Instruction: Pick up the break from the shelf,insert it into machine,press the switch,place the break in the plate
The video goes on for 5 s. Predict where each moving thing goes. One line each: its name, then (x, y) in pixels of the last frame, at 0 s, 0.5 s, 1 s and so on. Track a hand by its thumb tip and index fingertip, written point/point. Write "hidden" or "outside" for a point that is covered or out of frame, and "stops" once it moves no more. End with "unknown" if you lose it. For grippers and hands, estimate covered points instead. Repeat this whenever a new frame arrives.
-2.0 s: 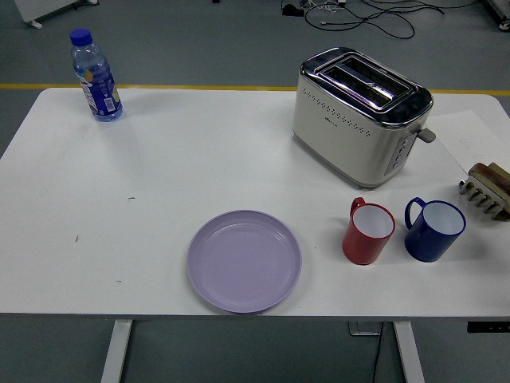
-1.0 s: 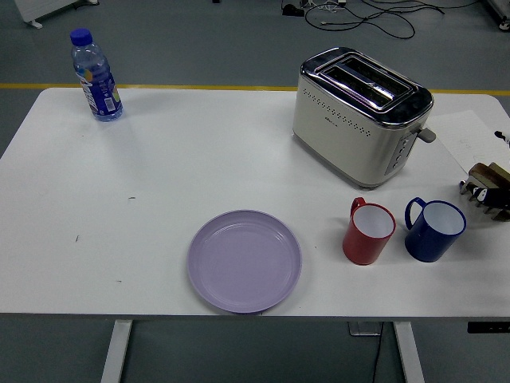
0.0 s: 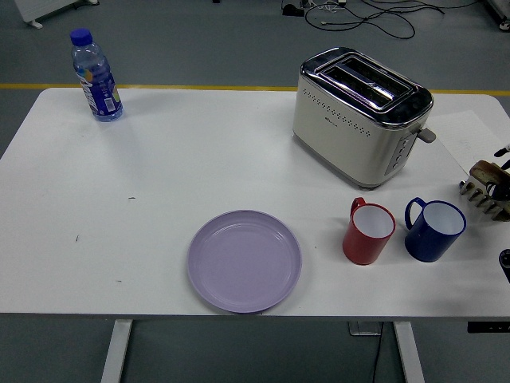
slice of bread: (492, 188) (492, 179) (502, 132) hidden (479, 6) (406, 14) (377, 28) (374, 39) (377, 43) (371, 48) (370, 56)
five-fingered robot hand: (488, 185)/(496, 155) (500, 172)/(507, 149) outside outside outside (411, 1)/(418, 0) (377, 10)/(383, 3) (372, 25)/(378, 8) (375, 30)/(378, 11) (368, 34)/(372, 13) (371, 43)/(374, 21)

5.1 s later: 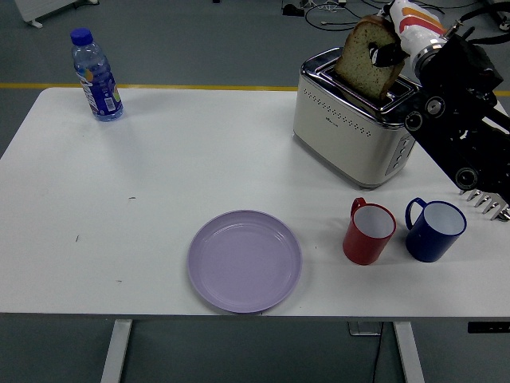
slice of bread: (370, 58) (366, 74) (355, 84) (350, 88) (350, 88) (350, 88) (350, 88) (350, 88) (350, 88) (350, 91) (349, 97)
grey toaster lever: hidden hidden hidden (426, 136) (426, 136) (426, 136) (426, 136) (426, 136) (426, 136) (424, 142) (419, 148)
five-fingered robot hand: (372, 45)/(375, 23) (364, 64)/(368, 40) (350, 67)/(358, 27) (387, 44)/(408, 12) (439, 58)/(450, 43) (465, 101)/(453, 95) (441, 129)/(430, 124) (438, 133)/(427, 128) (437, 138)/(425, 135) (437, 145)/(425, 142) (433, 152)/(422, 149)

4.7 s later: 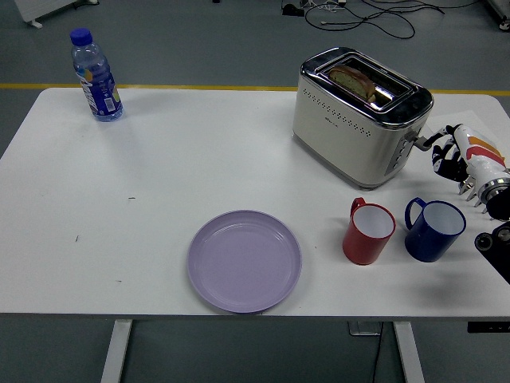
slice of bread: (350, 94) (349, 99) (349, 99) (349, 94) (350, 89) (350, 89) (350, 89) (350, 89) (350, 89) (351, 88) (355, 83)
five-fingered robot hand: (436, 148)/(425, 145) (430, 155)/(420, 152) (433, 153)/(422, 150) (448, 120)/(444, 102) (446, 88)/(453, 53) (382, 72)/(401, 23) (338, 73)/(351, 25) (332, 87)/(338, 45) (332, 90)/(336, 59) (342, 83)/(341, 60) (351, 68)/(347, 52)

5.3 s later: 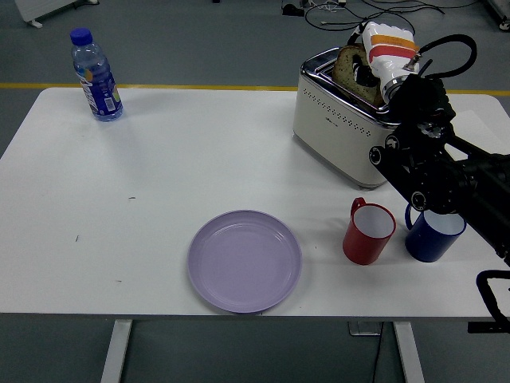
slice of bread: (358, 78) (358, 50) (354, 30) (332, 37) (297, 109) (272, 179) (251, 236) (232, 248) (224, 246) (225, 249) (229, 256)
five-fingered robot hand: (355, 58)/(350, 44) (360, 20)/(353, 10) (362, 0)/(356, 0) (344, 4)/(336, 0) (306, 67)/(295, 52) (281, 140)/(270, 123) (260, 199)/(250, 184) (244, 212)/(235, 198) (238, 209)/(228, 195) (237, 212)/(226, 199) (238, 220)/(226, 207)

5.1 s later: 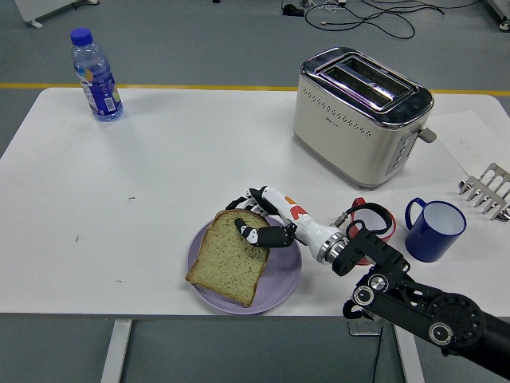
slice of bread: (230, 257) (241, 254) (250, 254) stops
five-fingered robot hand: (238, 221)/(226, 208) (243, 222)/(229, 210) (241, 223)/(226, 206) (233, 216)/(217, 182) (232, 167)/(221, 119) (309, 78)/(294, 32) (492, 30)/(432, 7) outside outside outside outside

